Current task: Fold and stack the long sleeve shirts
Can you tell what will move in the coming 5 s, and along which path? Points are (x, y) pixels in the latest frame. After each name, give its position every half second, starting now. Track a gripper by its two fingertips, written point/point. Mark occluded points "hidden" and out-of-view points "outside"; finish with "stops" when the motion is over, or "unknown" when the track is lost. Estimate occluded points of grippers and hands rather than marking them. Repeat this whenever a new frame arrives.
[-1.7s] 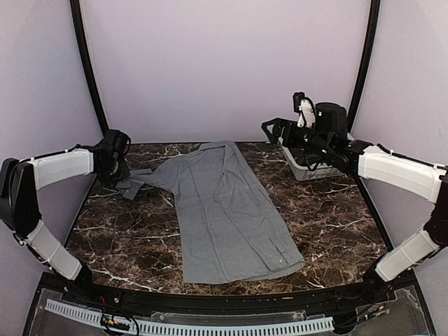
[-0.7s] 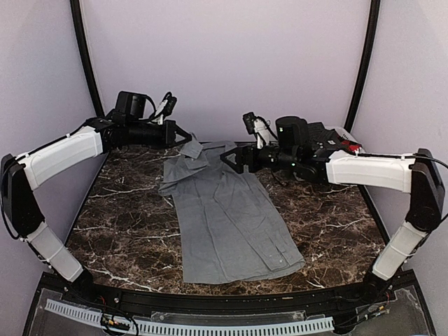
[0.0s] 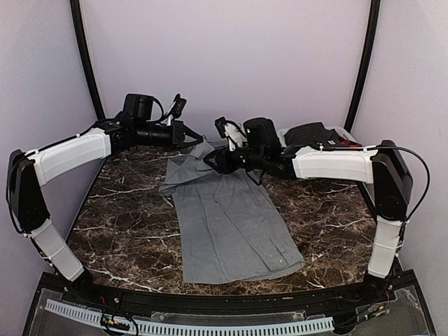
grey long sleeve shirt: (225, 215) (226, 216) (226, 216) (225, 215) (220, 212) (218, 212) (218, 208) (218, 201) (217, 198) (224, 196) (233, 197)
robot's left gripper: (202, 141)/(203, 141) (189, 154)/(197, 150) (176, 213)/(185, 210) (193, 221)/(200, 218) (174, 208)/(180, 204) (159, 226)/(167, 222) (157, 257)/(166, 255) (158, 263)/(165, 262) (165, 263)/(165, 263) (179, 241)/(179, 241) (222, 231)/(222, 231)
robot's right gripper: (204, 160)/(213, 156) (225, 157)/(225, 157) (240, 189)/(240, 189) (240, 189)/(240, 189) (240, 188)/(240, 188) (227, 164)/(227, 164) (214, 130)/(214, 130) (208, 98)/(208, 98) (204, 89)/(204, 89) (216, 84)/(216, 84) (244, 91)/(244, 91)

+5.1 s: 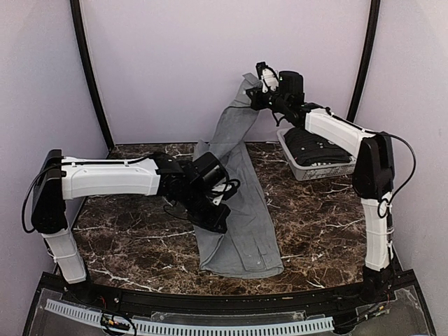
grey long sleeve shirt: (234, 197) (235, 199) (235, 200) (235, 201) (235, 202) (235, 202) (235, 202) (237, 202) (238, 206) (239, 213) (238, 215)
robot's left gripper: (225, 232)/(225, 232) (231, 245)/(232, 245) (225, 239)/(231, 241) (230, 249)/(239, 254) (229, 252)/(239, 259) (228, 254)/(233, 258) (229, 255)/(229, 255) (233, 252)/(233, 252) (234, 256)/(241, 261) (221, 215)/(229, 215) (198, 196)/(206, 193)
robot's right gripper: (246, 92)/(246, 92) (258, 83)/(258, 83) (257, 97)/(257, 97) (256, 104)/(256, 104) (256, 105)/(256, 105) (256, 105)/(256, 105) (255, 105)/(255, 105) (254, 101)/(254, 101) (250, 111)/(250, 111) (244, 152)/(244, 152) (234, 211)/(234, 211)

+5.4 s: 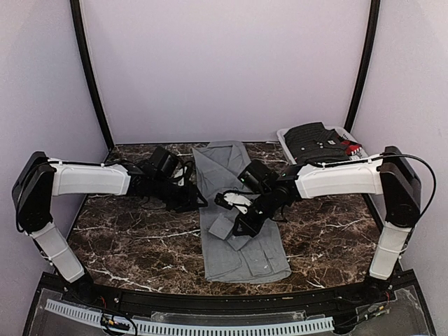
robot's left gripper: (199, 208)/(207, 205) (194, 187)/(203, 182) (191, 162)/(203, 154) (211, 155)/(220, 148) (216, 161)/(224, 153) (213, 160)/(221, 151) (204, 154)/(217, 143) (193, 153)/(206, 141) (200, 185)/(217, 177) (202, 222)/(222, 219) (214, 231)/(226, 229)
robot's right gripper: (234, 234)/(234, 234) (229, 232)/(229, 231) (227, 229)/(227, 229) (222, 223)/(223, 223) (223, 235)/(225, 232) (226, 232)/(233, 222) (240, 242)/(250, 234) (239, 242)/(249, 239) (235, 242)/(245, 241) stops

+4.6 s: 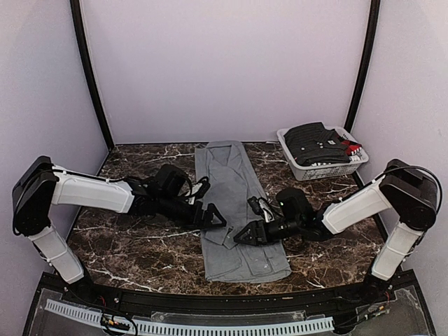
robot's left gripper: (206, 227)/(225, 224) (218, 230)/(225, 229) (224, 231)/(226, 230) (204, 247)/(213, 244) (199, 238)/(210, 236) (207, 241)/(214, 239) (208, 243)/(212, 242) (207, 242)/(214, 240) (200, 243)/(212, 241) (203, 241)/(213, 240) (209, 241)/(211, 241)
robot's right gripper: (235, 239)/(245, 240) (236, 238)/(247, 238) (242, 224)/(255, 223) (250, 226)/(264, 223) (229, 232)/(240, 225) (228, 253)/(239, 242) (225, 259)/(235, 247) (226, 258)/(233, 249) (227, 257)/(231, 251) (230, 253)/(230, 253) (230, 248)/(230, 248)

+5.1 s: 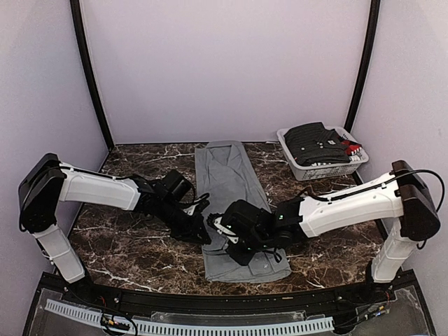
grey long sleeve shirt: (237, 217) (237, 217) (237, 217) (237, 217) (235, 215) (233, 216) (230, 216) (224, 217) (206, 223) stops
robot's left gripper: (208, 243)/(210, 243) (206, 250)/(214, 249) (188, 208)/(197, 204) (202, 188)/(209, 185) (200, 189)/(207, 185) (195, 199)/(203, 195) (200, 203)/(200, 203) (189, 202)/(190, 202) (173, 209)/(174, 209) (165, 194)/(175, 191) (203, 174)/(208, 172)
robot's right gripper: (231, 248)/(231, 248) (236, 260)/(237, 258) (240, 212)/(250, 207) (221, 180)/(224, 180) (219, 181)/(224, 181) (217, 170)/(224, 171) (228, 174)/(232, 174) (229, 192)/(233, 193) (223, 190)/(227, 190) (227, 176)/(231, 176) (236, 175)/(241, 175)

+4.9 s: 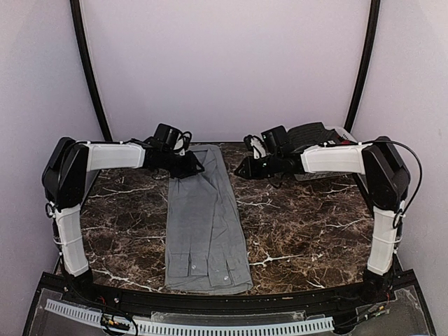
robot's left gripper: (198, 172)/(203, 170) (209, 179)/(213, 176) (215, 161)/(219, 158) (220, 165)/(224, 162) (219, 161)/(223, 158) (209, 142)/(215, 136) (184, 180)/(190, 176) (180, 202)/(185, 198) (184, 194)/(190, 190) (182, 194)/(190, 189) (174, 230)/(183, 226)
robot's right gripper: (235, 173)/(240, 174) (241, 178)/(245, 178) (242, 178)/(247, 178) (243, 179)/(247, 179) (244, 184)/(250, 184) (235, 191)/(243, 191) (223, 201)/(230, 199) (219, 211)/(226, 210) (221, 205)/(228, 204) (240, 175)/(260, 173) (264, 199)/(285, 200)

